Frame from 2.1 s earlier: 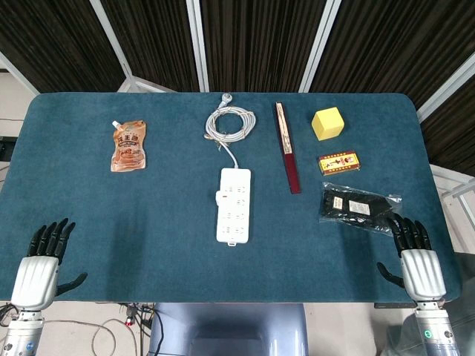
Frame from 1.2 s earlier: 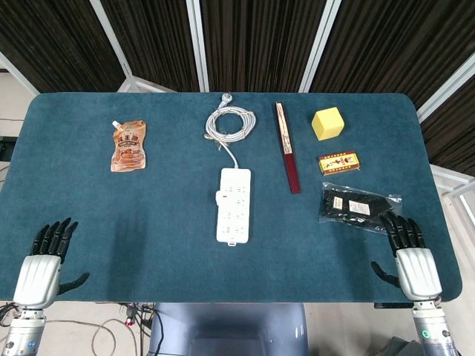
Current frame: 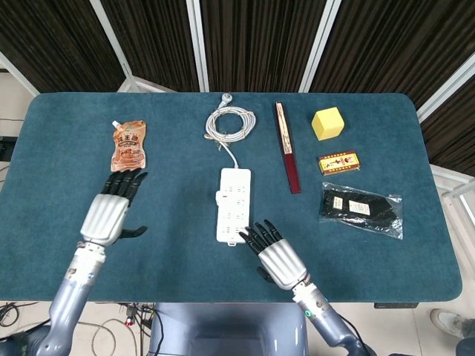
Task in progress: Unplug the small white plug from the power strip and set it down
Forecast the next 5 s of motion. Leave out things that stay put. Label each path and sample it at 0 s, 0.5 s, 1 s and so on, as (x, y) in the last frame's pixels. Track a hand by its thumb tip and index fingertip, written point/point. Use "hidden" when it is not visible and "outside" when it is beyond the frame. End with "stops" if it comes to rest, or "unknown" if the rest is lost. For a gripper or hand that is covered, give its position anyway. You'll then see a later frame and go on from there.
left robot hand: (147, 228)/(148, 173) (177, 216)/(186, 162) (197, 214)/(208, 165) (211, 217)/(223, 176) (219, 216)/(230, 179) (222, 214)/(230, 184) (222, 211)/(229, 185) (222, 210)/(228, 185) (223, 209)/(229, 185) stops
right robot hand: (258, 268)/(239, 233) (250, 272)/(230, 238) (244, 268)/(226, 235) (243, 267)/(226, 238) stops

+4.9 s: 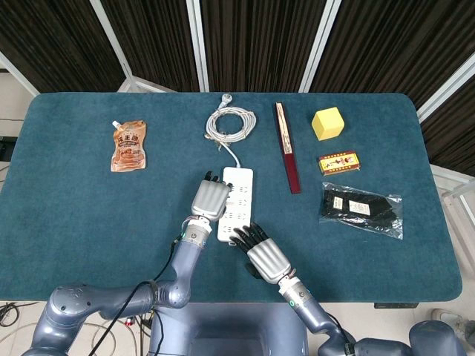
small white plug: (223, 197) (224, 197) (224, 197) (227, 197) (229, 197) (229, 197) (230, 196) (235, 193) (221, 188) (197, 196) (168, 204)
left robot hand: (226, 208)/(232, 185) (227, 207)/(234, 184) (228, 206)/(234, 184) (232, 206)/(238, 184) (235, 205)/(241, 184) (235, 205)/(241, 185) (237, 205)/(242, 184) (242, 202)/(246, 183) (223, 197)/(227, 176) (197, 205)/(200, 182) (168, 213)/(171, 187)
right robot hand: (246, 264)/(229, 237) (246, 264)/(229, 238) (246, 264)/(229, 238) (246, 264)/(228, 239) (246, 264)/(227, 240) (246, 264)/(227, 240) (246, 265)/(227, 240) (246, 266)/(227, 241) (248, 264)/(228, 239) (252, 255)/(235, 224) (262, 251)/(246, 219)

